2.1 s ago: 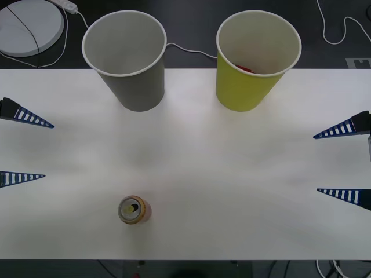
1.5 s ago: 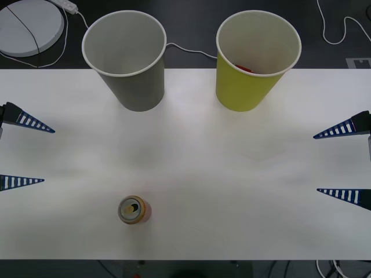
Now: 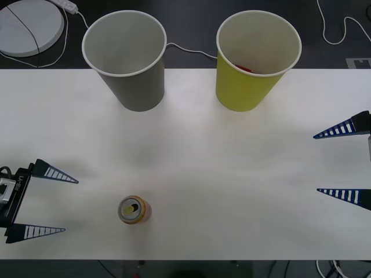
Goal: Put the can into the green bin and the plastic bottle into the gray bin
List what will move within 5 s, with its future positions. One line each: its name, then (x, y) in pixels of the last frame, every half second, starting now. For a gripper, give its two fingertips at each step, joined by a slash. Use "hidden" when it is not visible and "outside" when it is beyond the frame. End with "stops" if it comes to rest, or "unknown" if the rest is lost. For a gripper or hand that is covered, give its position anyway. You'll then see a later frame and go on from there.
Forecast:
red and gold soda can: (134, 210) (134, 210) (134, 210) (134, 210) (134, 210) (134, 209) (135, 205) (133, 199) (120, 187) (97, 171) (82, 154)
robot's left gripper: (64, 228)/(77, 185) (86, 231)/(93, 188) (103, 229)/(107, 187) (124, 229)/(123, 188) (140, 227)/(137, 187) (149, 226)/(145, 186) (149, 215)/(147, 196) (147, 206)/(146, 196) (130, 196)/(130, 187) (106, 178)/(106, 169) (85, 163)/(84, 154)

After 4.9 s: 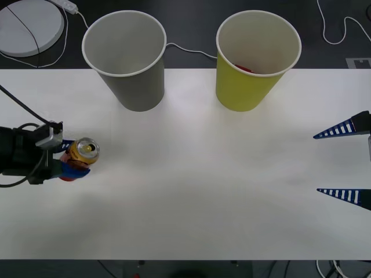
red and gold soda can: (79, 159) (92, 139) (104, 119) (126, 92) (164, 54) (206, 26) (253, 12) (275, 11) (271, 31) (254, 67) hidden
robot's left gripper: (90, 166)/(89, 157) (85, 156)/(84, 146) (104, 131)/(102, 121) (133, 103)/(131, 94) (167, 68)/(163, 58) (226, 27)/(220, 19) (277, 0)/outside (292, 9)/(283, 3) (285, 19)/(276, 12) (299, 28)/(265, 3) (295, 21)/outside

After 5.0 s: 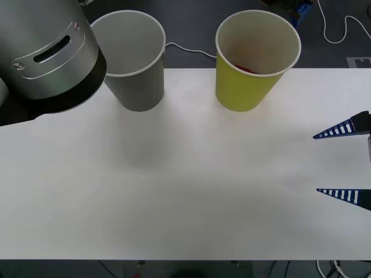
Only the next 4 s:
robot's left gripper: (295, 21)/outside (260, 2)/outside outside (134, 30)/outside (79, 76)/(83, 31) (47, 112)/(54, 63) (31, 142)/(41, 93) (30, 161)/(40, 112) (29, 168)/(41, 120)

